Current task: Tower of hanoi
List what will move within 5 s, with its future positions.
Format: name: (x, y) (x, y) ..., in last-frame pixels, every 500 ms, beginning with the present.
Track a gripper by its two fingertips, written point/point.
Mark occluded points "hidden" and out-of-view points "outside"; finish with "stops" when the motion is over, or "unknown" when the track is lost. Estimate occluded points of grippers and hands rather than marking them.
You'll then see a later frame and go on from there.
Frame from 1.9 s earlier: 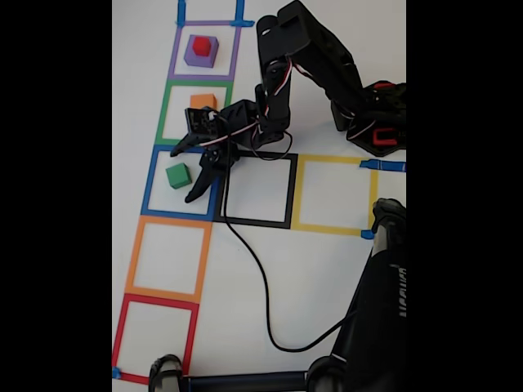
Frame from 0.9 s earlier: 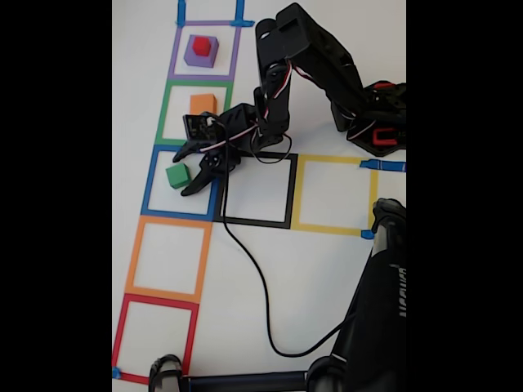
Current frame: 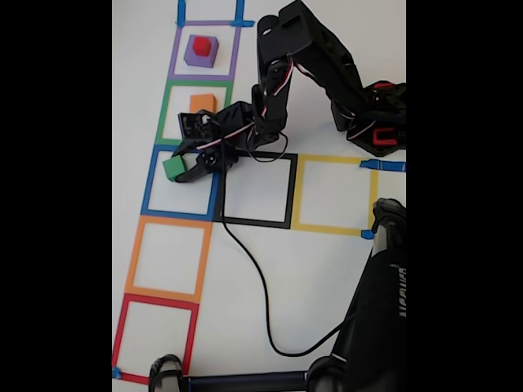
green cube: (175, 167) (161, 160) (164, 106) (180, 53) (197, 39) (200, 66) (198, 87) (195, 96) (195, 95) (196, 94) (200, 99)
black robot gripper: (172, 158)/(176, 180) (158, 149)/(162, 174) (161, 92)/(165, 122) (179, 37)/(182, 71) (198, 24)/(197, 57) (201, 53)/(198, 81) (199, 75)/(196, 100) (196, 83)/(193, 108) (196, 82)/(193, 107) (197, 82)/(194, 106) (201, 87)/(198, 111)

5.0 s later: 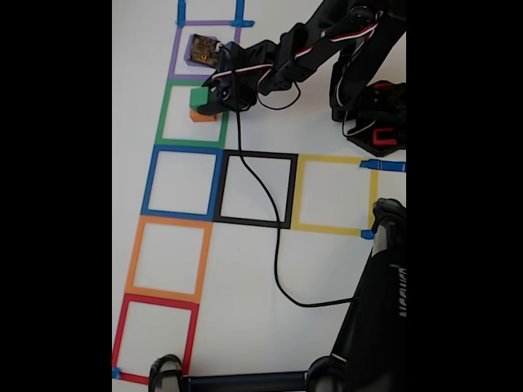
black robot gripper: (201, 87)/(198, 111) (196, 86)/(191, 118) (187, 75)/(183, 102) (189, 46)/(187, 56) (207, 0)/(203, 7) outside outside (213, 4)/(205, 27) (209, 13)/(197, 43) (206, 23)/(188, 58) (206, 29)/(188, 65)

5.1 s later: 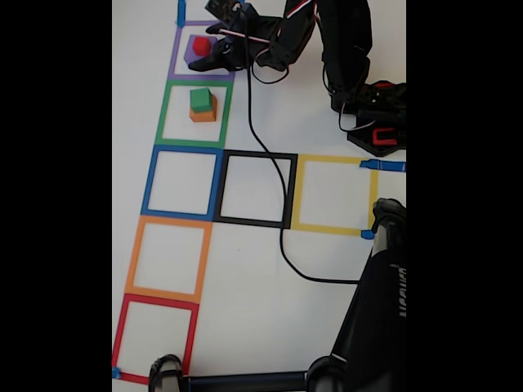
red cube: (202, 46) (202, 46) (202, 45) (201, 44) (189, 36) (187, 28) (193, 25) (197, 41) (191, 73) (192, 84) (194, 85)
black robot gripper: (207, 30)/(189, 66) (201, 33)/(186, 66) (201, 33)/(190, 56) (201, 33)/(193, 51) (189, 26)/(181, 45) (187, 18)/(183, 38) (194, 15)/(189, 37) (198, 30)/(193, 53) (191, 64)/(186, 85) (190, 74)/(185, 94) (193, 76)/(188, 95)

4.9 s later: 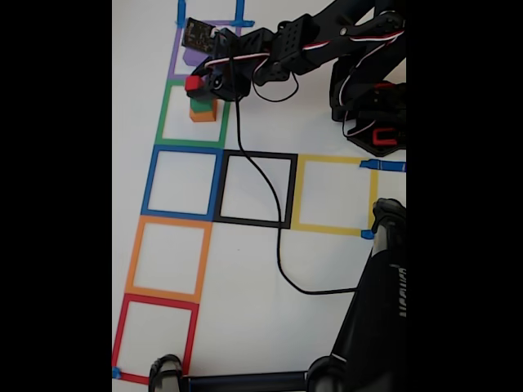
black robot gripper: (192, 75)/(187, 95) (195, 77)/(190, 97) (198, 79)/(194, 99) (197, 80)/(193, 104) (195, 81)/(191, 109) (194, 82)/(190, 116) (185, 67)/(178, 98) (189, 19)/(186, 35) (200, 5)/(192, 17) (212, 1)/(196, 14) (217, 0)/(197, 31)

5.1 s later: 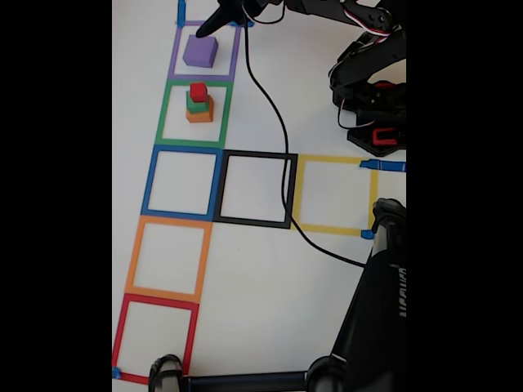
purple cube: (200, 51) (200, 51) (200, 51) (200, 51) (200, 51) (200, 51) (193, 45) (175, 30) (158, 14) (154, 11) (168, 27)
black robot gripper: (217, 0)/(197, 36) (215, 4)/(190, 52) (210, 14)/(187, 60) (205, 23)/(184, 69) (206, 29)/(186, 70) (208, 33)/(190, 70) (202, 31)/(186, 64) (184, 19)/(170, 48) (166, 7)/(154, 32) (161, 1)/(151, 30) (174, 4)/(167, 49)

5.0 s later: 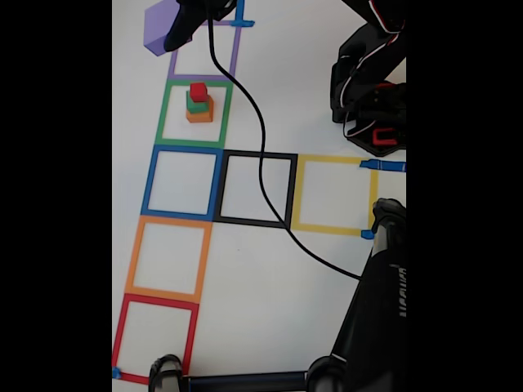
purple cube: (168, 27) (169, 89) (170, 140) (174, 159) (179, 162) (182, 167) (183, 174) stops
black robot gripper: (174, 4)/(167, 49) (169, 68)/(176, 112) (168, 121)/(179, 161) (172, 141)/(181, 178) (177, 144)/(186, 179) (181, 149)/(190, 184) (181, 156)/(189, 190) (175, 157)/(184, 191) (174, 155)/(182, 191) (163, 150)/(172, 187) (150, 142)/(158, 177)

